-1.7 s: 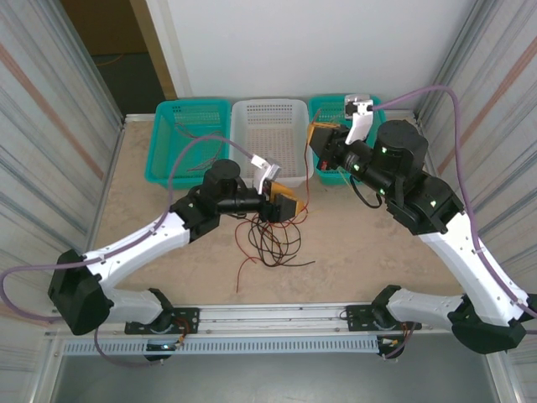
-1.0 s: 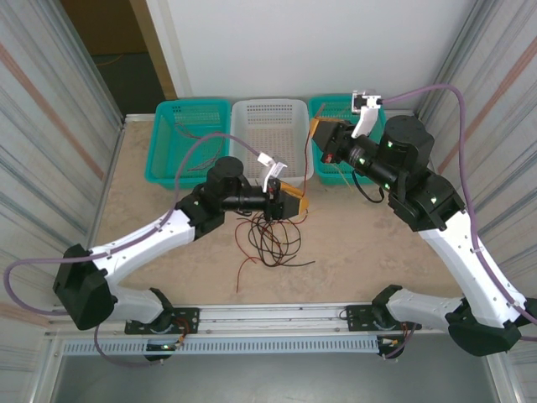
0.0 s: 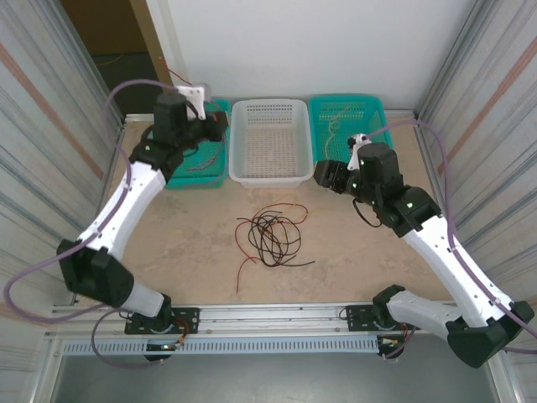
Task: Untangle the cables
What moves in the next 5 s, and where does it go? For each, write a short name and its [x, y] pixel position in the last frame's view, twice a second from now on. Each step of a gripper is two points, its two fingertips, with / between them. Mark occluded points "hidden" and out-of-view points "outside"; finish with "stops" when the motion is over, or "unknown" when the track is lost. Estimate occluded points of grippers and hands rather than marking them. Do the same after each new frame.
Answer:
red cable: [203, 116] [201, 138] [200, 148] [198, 146] [197, 144] stops
robot's left gripper: [227, 117]/[227, 117] [206, 103]/[207, 103] [193, 126]/[209, 124] [211, 141]/[226, 140] [230, 236]/[242, 236] [240, 234]/[251, 233] [243, 228]/[256, 226] [245, 228]/[256, 227] [241, 228]/[251, 227] [241, 229]/[252, 228] [228, 223]/[241, 221]
robot's right gripper: [318, 167]/[334, 170] [303, 198]/[317, 200] [298, 205]/[311, 207] [287, 214]/[303, 215] [288, 233]/[296, 233] [288, 238]/[292, 238] [290, 232]/[301, 232] [302, 207]/[310, 209] [295, 204]/[301, 205] [287, 195]/[294, 198] [290, 200]/[297, 201]

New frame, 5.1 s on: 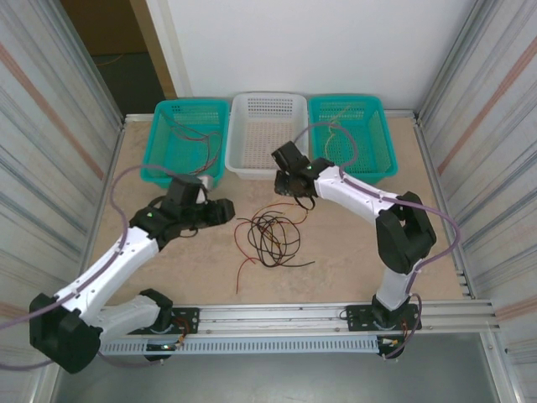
yellow cable: [279, 222] [279, 222] [279, 222] [279, 222] [279, 222] [279, 222] [279, 222] [279, 222] [281, 222] [275, 225] [267, 220]
red cable: [254, 247] [254, 247] [254, 247] [254, 247] [254, 247] [254, 247] [254, 247] [254, 247] [254, 247] [260, 248] [266, 240]
white plastic basket: [267, 135] [268, 137] [270, 144] stops
robot's left gripper: [217, 213]/[233, 210] [181, 174]/[197, 164] [212, 167]/[225, 159] [225, 165]/[234, 158] [226, 167]/[235, 160] [225, 171]/[235, 165] [225, 164]/[236, 157] [216, 165]/[229, 162] [227, 220]/[241, 219] [234, 214]/[248, 214] [254, 192]/[269, 200]
robot's right gripper: [282, 186]/[291, 187] [261, 167]/[271, 165] [272, 180]/[281, 178] [269, 177]/[279, 175] [260, 207]/[271, 204] [266, 193]/[276, 192] [273, 197]/[285, 194] [304, 223]/[315, 224] [309, 211]/[317, 214] [302, 202]/[302, 202] [279, 169]/[279, 169]

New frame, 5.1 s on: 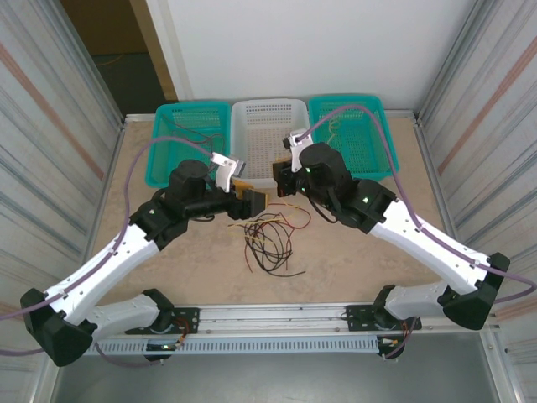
yellow cable: [266, 218] [270, 209] [277, 197] [271, 198] [250, 216] [238, 199] [230, 198] [236, 188] [248, 144] [268, 120] [278, 109]
red cable: [267, 238] [272, 232] [275, 226] [274, 226] [268, 228] [259, 227] [251, 232] [256, 229] [267, 212] [266, 196] [261, 199]
robot's left gripper: [254, 189]/[269, 198] [252, 194]/[267, 203] [251, 207]/[265, 215] [255, 217]/[256, 218] [234, 225]/[235, 226] [230, 204]/[231, 205] [232, 193]/[232, 194] [235, 190]/[236, 191] [217, 187]/[233, 195] [251, 199]/[266, 209] [269, 206]/[272, 207]
robot's right gripper: [276, 164]/[277, 164] [279, 152]/[281, 151] [293, 139]/[295, 138] [321, 134]/[323, 135] [344, 143]/[353, 154] [256, 193]/[274, 182] [236, 208]/[249, 195] [236, 200]/[240, 196] [259, 162]/[259, 161] [260, 147]/[260, 147] [261, 142]/[262, 142]

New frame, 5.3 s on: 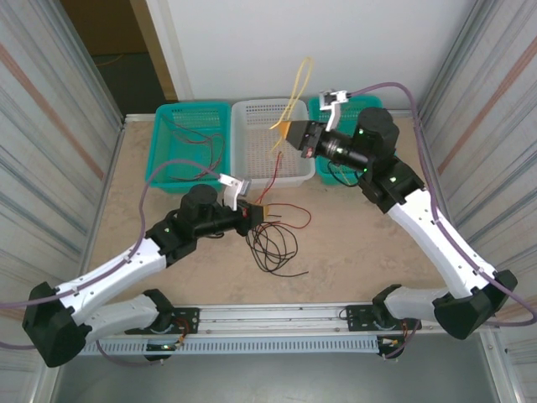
yellow cable: [293, 97] [368, 64] [394, 78] [361, 131] [352, 132] [343, 133] stops
red cable: [261, 192] [240, 206] [229, 185] [223, 138] [209, 131] [196, 125] [193, 147] stops
black cable: [267, 236] [267, 236] [267, 236] [267, 236] [267, 236] [267, 236] [267, 236] [267, 236] [267, 236] [266, 232] [265, 212]
robot's left gripper: [268, 210]/[269, 210] [242, 225]/[243, 225] [228, 188]/[230, 188] [214, 129]/[216, 129] [201, 101]/[202, 101] [200, 98]/[202, 98] [185, 121]/[203, 118] [220, 202]/[231, 202] [221, 222]/[227, 221] [224, 217]/[232, 216] [238, 189]/[249, 193]
robot's right gripper: [282, 125]/[282, 125] [373, 73]/[374, 73] [385, 81]/[385, 82] [367, 110]/[373, 118] [344, 131]/[353, 139] [300, 173]/[312, 175] [284, 186]/[303, 186] [277, 229]/[291, 227] [278, 234]/[286, 233] [277, 223]/[278, 223] [277, 193]/[277, 193]

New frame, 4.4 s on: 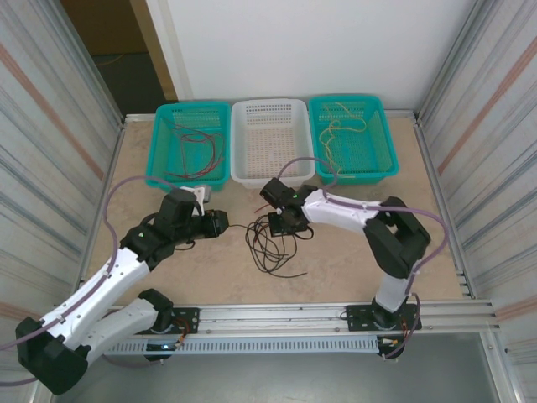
black cable: [267, 236] [265, 216] [263, 196] [260, 193] [256, 190] [256, 193] [259, 185] [269, 169] [283, 152] [263, 148] [263, 148]
robot's left gripper: [223, 219]/[229, 219] [234, 191]/[247, 194] [241, 189]/[247, 191] [232, 180]/[241, 183] [234, 174]/[235, 175] [224, 184]/[225, 185] [221, 197]/[228, 206] [199, 197]/[218, 205] [206, 214]/[223, 214] [207, 217]/[221, 214] [205, 219]/[218, 215]
robot's right gripper: [280, 230]/[281, 230] [278, 198]/[278, 198] [275, 184]/[275, 184] [272, 181]/[272, 181] [270, 180]/[270, 180] [271, 178]/[272, 178] [273, 172]/[273, 172] [291, 125]/[292, 124] [301, 100]/[312, 105] [282, 192]/[295, 191] [268, 237]/[279, 235]

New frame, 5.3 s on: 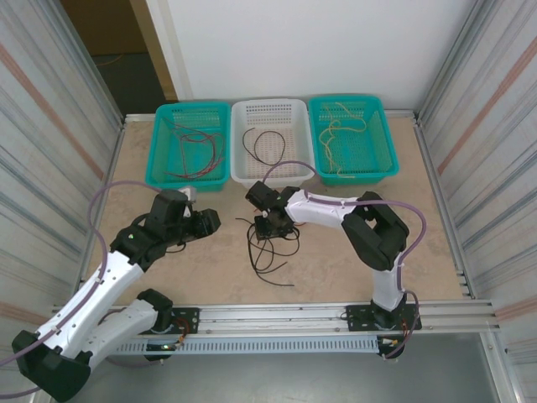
black cable: [264, 249] [264, 243] [253, 220] [256, 207] [258, 201] [249, 185] [239, 170] [231, 168] [226, 171] [233, 163] [255, 141]
black cable: [272, 247] [272, 247] [264, 245] [267, 238] [269, 235] [262, 244] [254, 253] stops
robot's left gripper: [205, 222]/[218, 219] [209, 218]/[223, 215] [228, 192]/[241, 194] [232, 189]/[244, 194] [245, 187]/[247, 188] [234, 170]/[235, 170] [229, 167]/[229, 167] [219, 163]/[220, 163] [211, 171]/[212, 171] [208, 167]/[217, 157] [206, 200]/[218, 192]
robot's right gripper: [263, 235]/[272, 234] [263, 226]/[263, 226] [265, 198]/[265, 198] [264, 189]/[264, 189] [265, 185]/[265, 185] [265, 178]/[285, 169] [239, 201]/[254, 191] [234, 202]/[242, 196] [246, 191]/[247, 191] [253, 148]/[254, 148] [267, 118]/[268, 117]

